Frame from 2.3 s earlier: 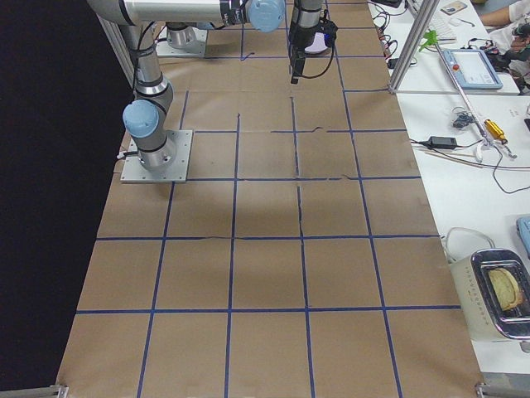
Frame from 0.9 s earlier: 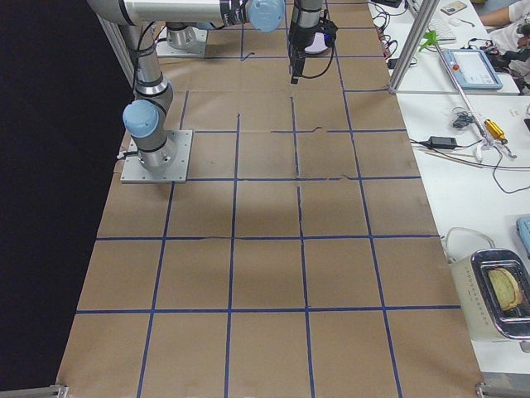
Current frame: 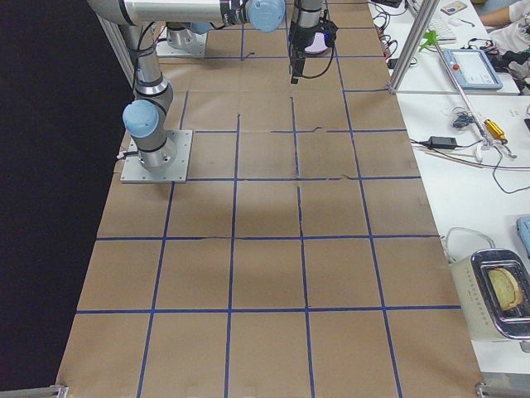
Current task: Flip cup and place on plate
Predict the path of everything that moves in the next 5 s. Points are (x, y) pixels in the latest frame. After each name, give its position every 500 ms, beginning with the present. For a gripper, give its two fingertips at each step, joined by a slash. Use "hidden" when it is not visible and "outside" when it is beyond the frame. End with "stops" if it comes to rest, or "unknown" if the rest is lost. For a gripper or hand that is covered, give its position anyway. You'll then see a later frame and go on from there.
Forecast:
robot's left gripper: outside outside (289, 1)/(289, 2) (296, 18)/(296, 19) (296, 27)/(296, 28) (295, 29)/(295, 31) (297, 19)/(293, 30) (289, 3)/(287, 14) outside outside outside

